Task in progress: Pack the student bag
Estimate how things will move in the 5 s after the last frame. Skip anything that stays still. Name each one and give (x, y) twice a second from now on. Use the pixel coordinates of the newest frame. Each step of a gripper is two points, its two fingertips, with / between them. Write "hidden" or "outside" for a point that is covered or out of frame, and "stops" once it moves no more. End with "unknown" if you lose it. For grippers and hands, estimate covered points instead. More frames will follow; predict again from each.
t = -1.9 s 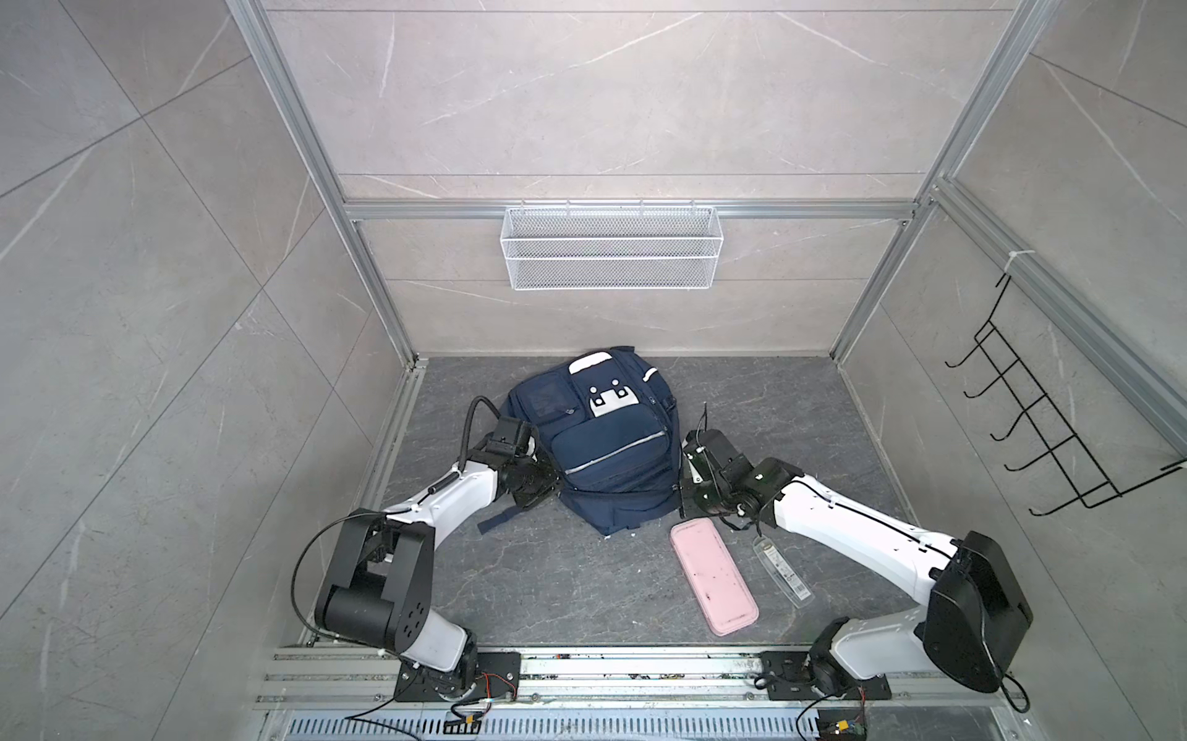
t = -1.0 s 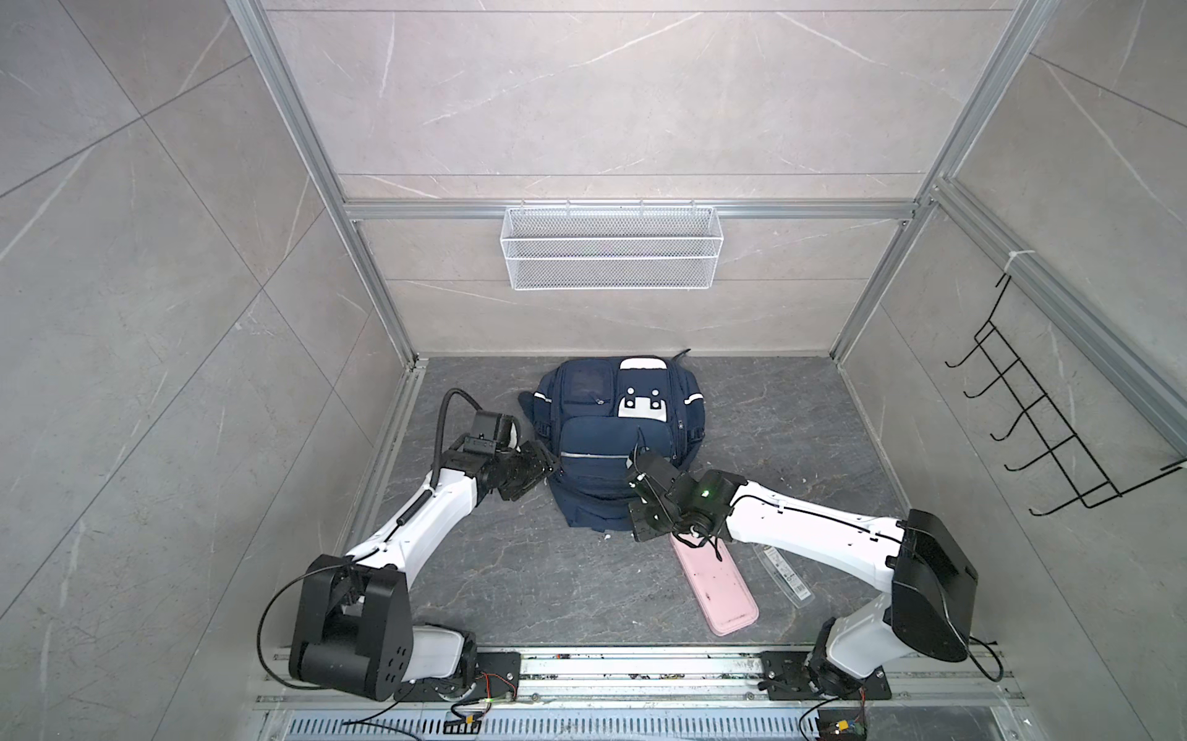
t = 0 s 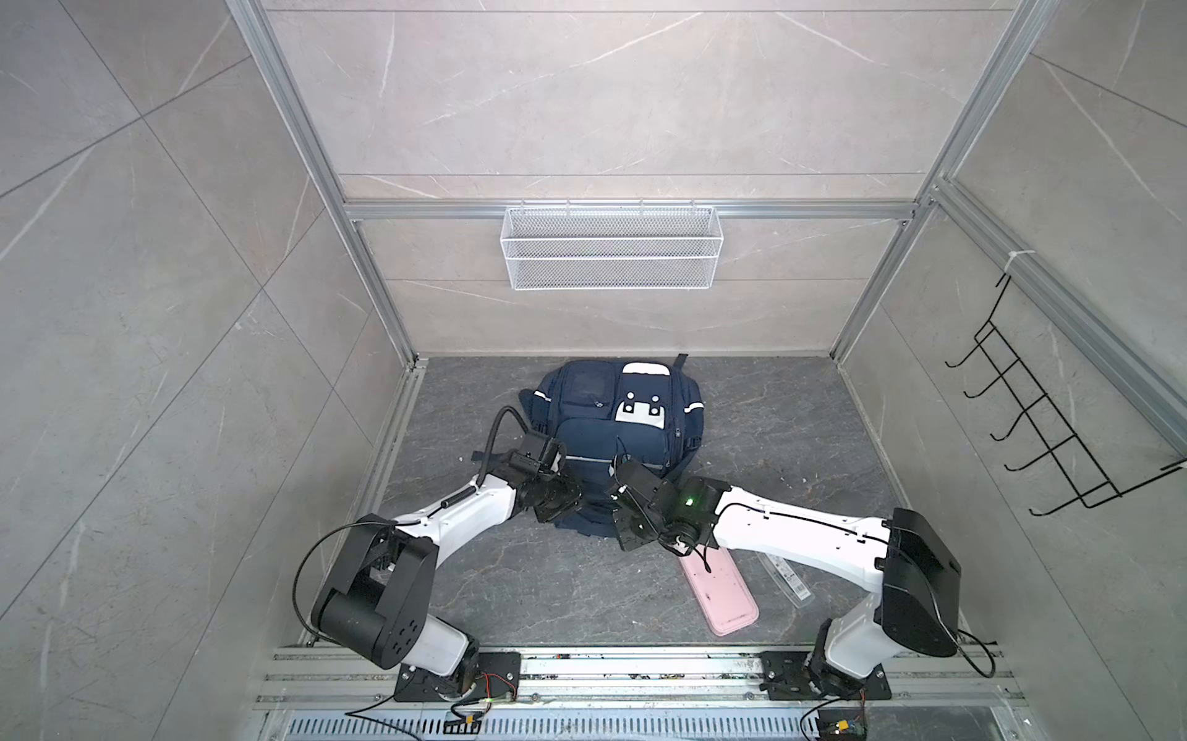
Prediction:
robot's left gripper: (582, 502)/(585, 500) (571, 495)/(571, 495) (554, 487)/(554, 487) (552, 474)/(554, 472) (544, 481)/(562, 468) (551, 509)/(568, 494) (558, 500)/(559, 500) (544, 494)/(544, 493) (545, 494)/(545, 494) (545, 502)/(545, 502) (555, 518)/(555, 518)
robot's right gripper: (623, 524)/(626, 523) (648, 521)/(650, 520) (681, 502)/(683, 502) (667, 508)/(669, 508) (623, 507)/(625, 506) (601, 513)/(603, 512) (596, 517)/(598, 516) (647, 501)/(649, 501) (657, 497)/(659, 496) (661, 497)/(678, 494) (637, 474)/(657, 471)

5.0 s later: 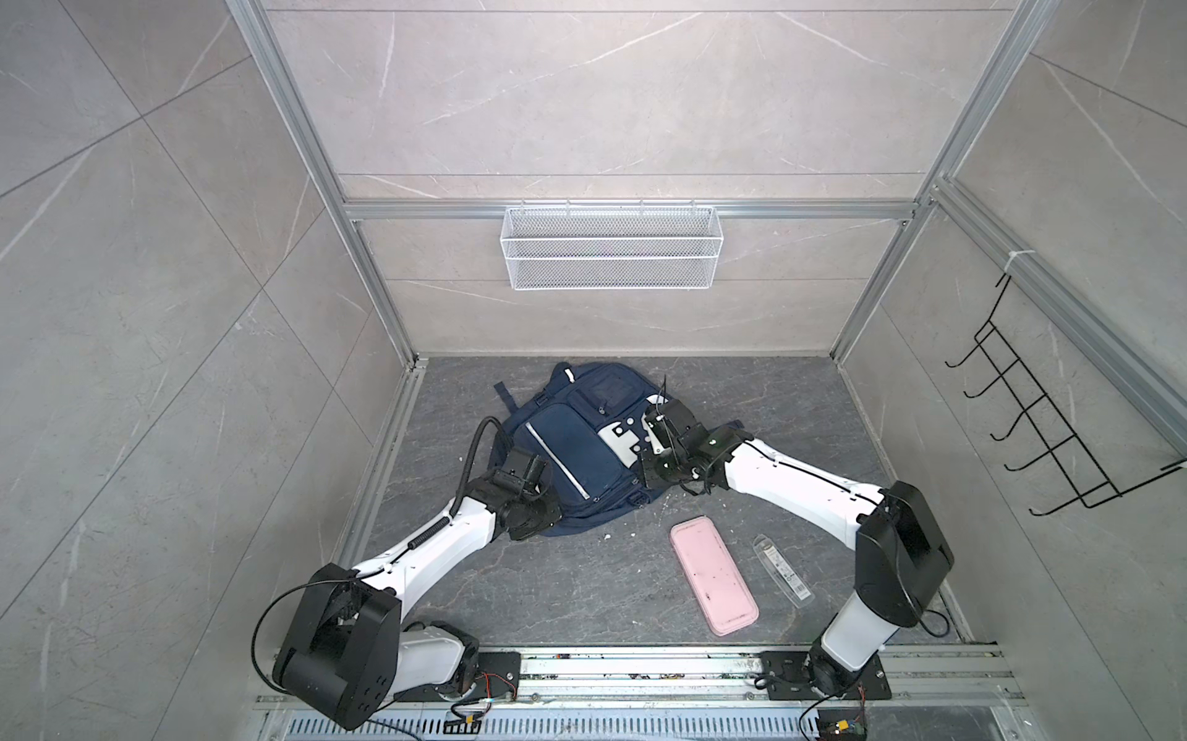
robot's right gripper: (637, 474)/(657, 471) (638, 471)/(660, 467) (632, 472)/(653, 468) (635, 474)/(646, 472) (641, 475)/(642, 475) (637, 475)/(650, 474) (635, 479)/(649, 479) (636, 482)/(646, 482) (638, 479)/(641, 479) (644, 490)/(646, 490) (629, 504)/(630, 504)

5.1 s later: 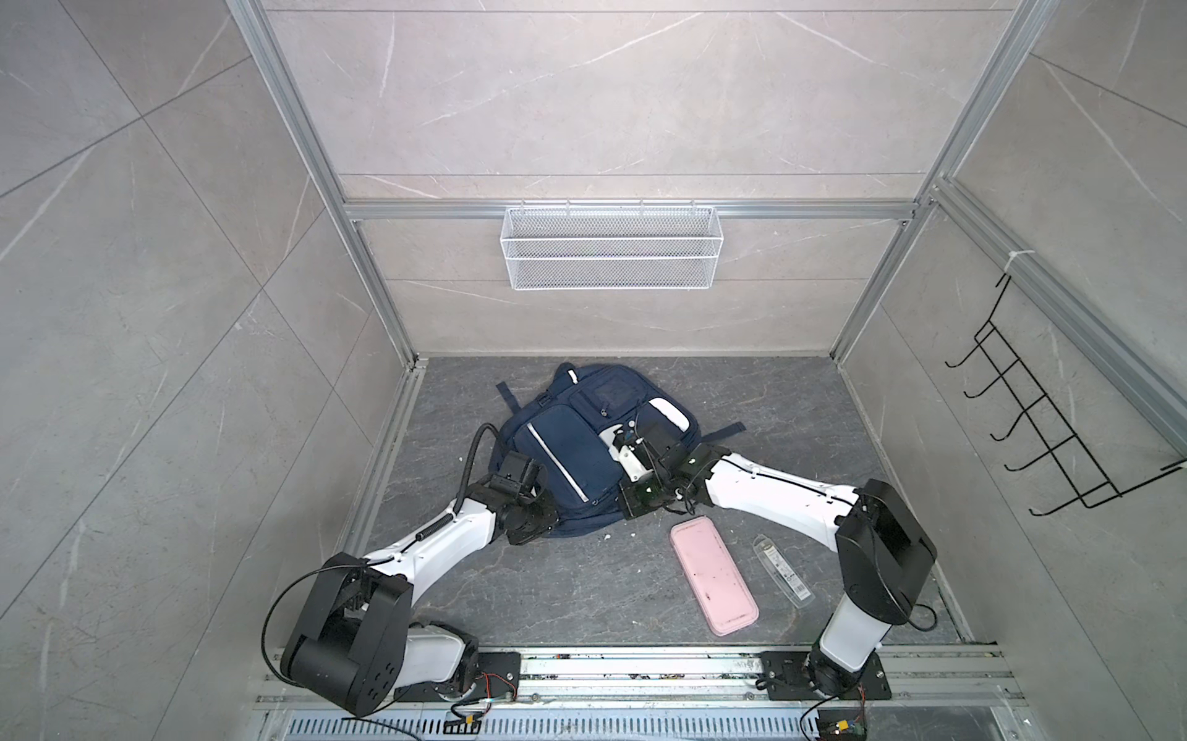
robot's left gripper: (553, 523)/(553, 523) (564, 520)/(565, 519) (564, 520)/(565, 520) (564, 521)/(565, 521) (564, 521)/(565, 521) (564, 521)/(565, 521) (564, 521)/(565, 521) (566, 521)/(567, 520) (559, 498)/(572, 493) (565, 495)/(579, 490) (587, 469)/(588, 468)
robot's right gripper: (619, 505)/(620, 505) (594, 518)/(605, 513) (614, 514)/(632, 506) (615, 511)/(631, 503) (624, 509)/(629, 507) (633, 506)/(635, 505) (628, 513)/(631, 512) (597, 529)/(599, 528) (615, 515)/(616, 515) stops

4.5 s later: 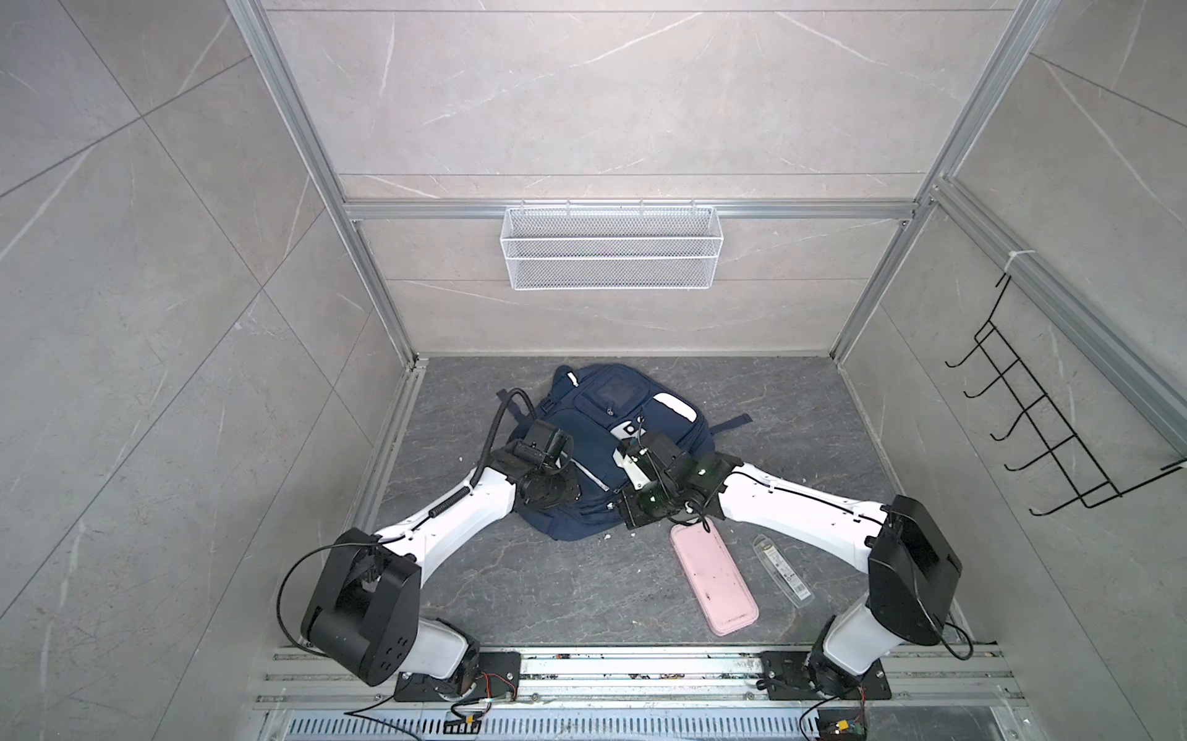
robot's left gripper: (565, 495)/(579, 490) (587, 469)/(588, 468) (592, 462)/(594, 462) (578, 458)/(591, 452) (545, 447)/(560, 440) (552, 452)/(565, 446) (555, 455)/(567, 449) (553, 460)/(564, 453) (545, 471)/(558, 464) (558, 466)/(563, 463) (568, 432)/(569, 432)
robot's right gripper: (621, 513)/(623, 513) (622, 514)/(623, 514) (591, 507)/(592, 507) (589, 498)/(591, 498) (611, 509)/(613, 509) (619, 508)/(620, 508) (605, 528)/(625, 523) (601, 524)/(620, 519) (607, 526)/(627, 521) (612, 527)/(631, 522) (639, 511)/(660, 509)

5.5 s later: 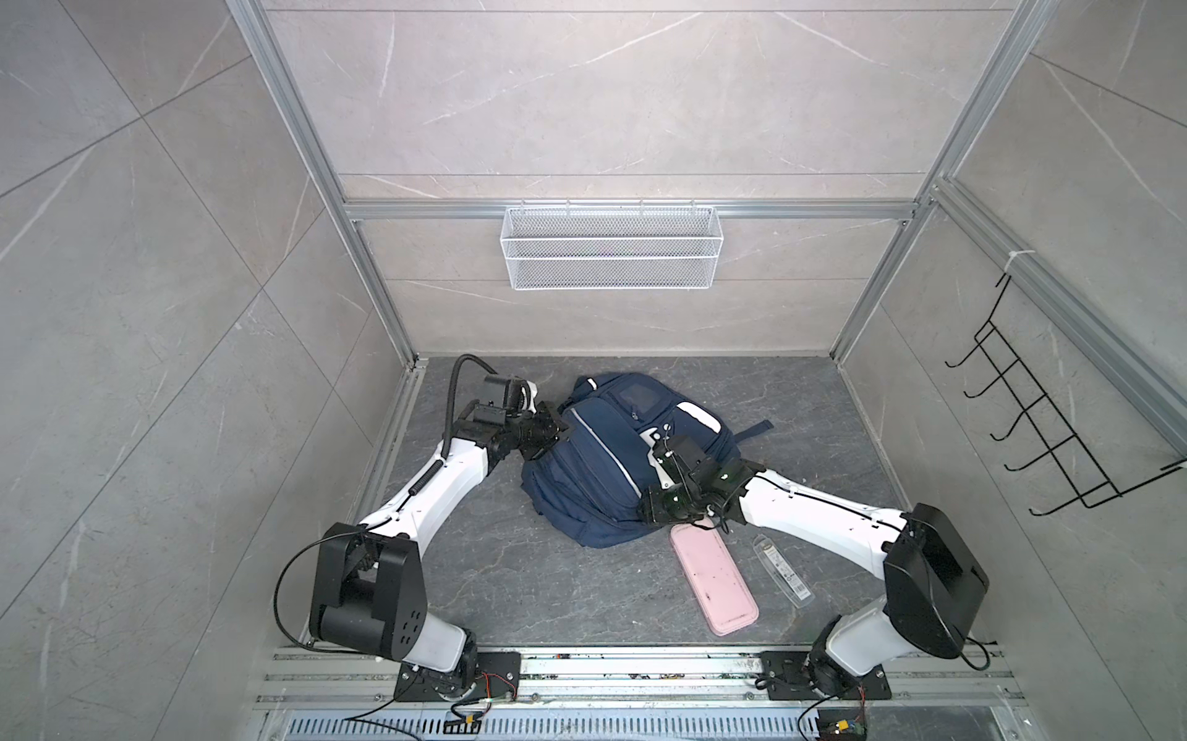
robot's right gripper: (638, 512)/(659, 511) (638, 453)/(658, 456) (618, 494)/(638, 491) (620, 519)/(638, 515) (626, 527)/(635, 525) (636, 523)/(639, 522) (631, 526)/(634, 526) (627, 526)/(631, 526) (618, 519)/(631, 518) (624, 518)/(637, 518) (627, 525)/(636, 524)

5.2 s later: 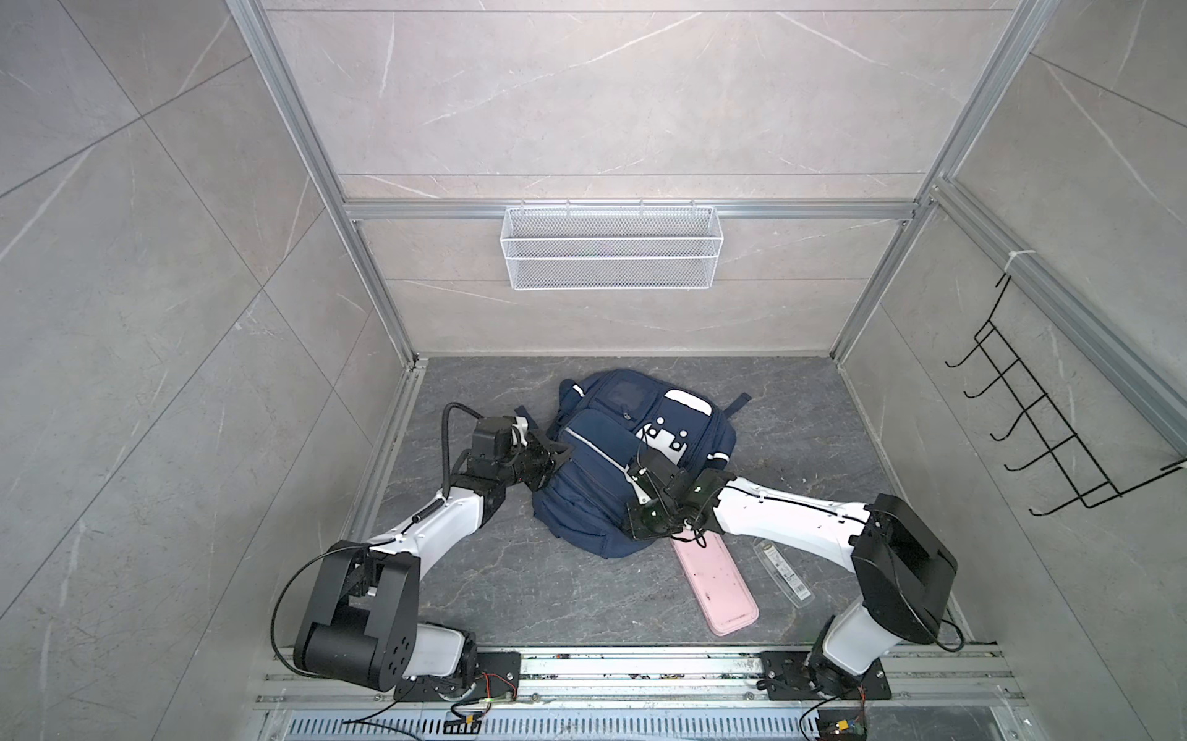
robot's left gripper: (573, 450)/(573, 449) (573, 450)/(573, 449) (573, 454)/(573, 453) (572, 454)/(573, 453) (570, 461)/(570, 461) (568, 470)/(568, 469) (578, 494)/(578, 493) (598, 476)/(600, 473) (604, 475)/(607, 473) (560, 473)/(562, 471) (554, 479)/(561, 471)
robot's right gripper: (622, 530)/(635, 528) (623, 532)/(637, 530) (625, 541)/(633, 539) (631, 537)/(634, 536) (606, 515)/(609, 514) (584, 503)/(587, 502) (614, 480)/(617, 480) (632, 487)/(635, 487) (639, 518)/(641, 518) (618, 511)/(620, 511) (611, 507)/(613, 507)

